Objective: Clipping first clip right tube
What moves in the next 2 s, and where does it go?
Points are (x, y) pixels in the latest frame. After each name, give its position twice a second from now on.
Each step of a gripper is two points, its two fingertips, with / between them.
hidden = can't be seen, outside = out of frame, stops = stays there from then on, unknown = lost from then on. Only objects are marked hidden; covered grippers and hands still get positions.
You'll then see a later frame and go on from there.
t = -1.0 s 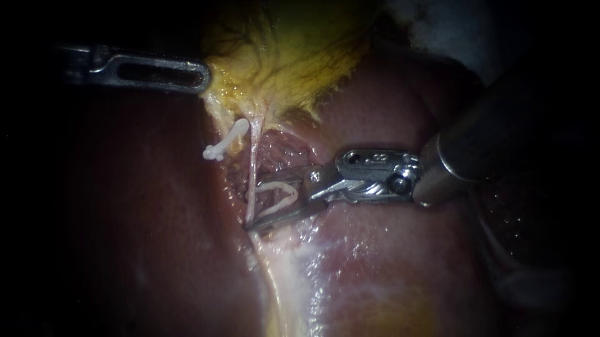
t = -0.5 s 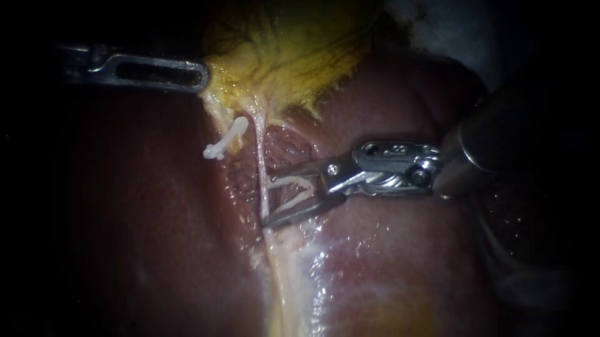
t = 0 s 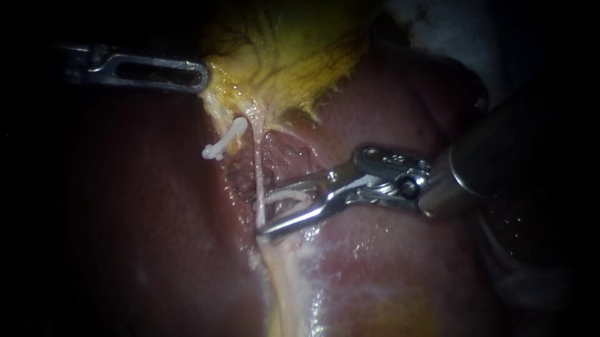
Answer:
white surgical clip: (284, 203) (278, 224) (273, 238) (269, 242) (265, 246)
right gripper: (259, 234)/(256, 200) (259, 258)/(248, 223) (256, 272)/(242, 239) (247, 272)/(237, 247) (239, 272)/(232, 255)

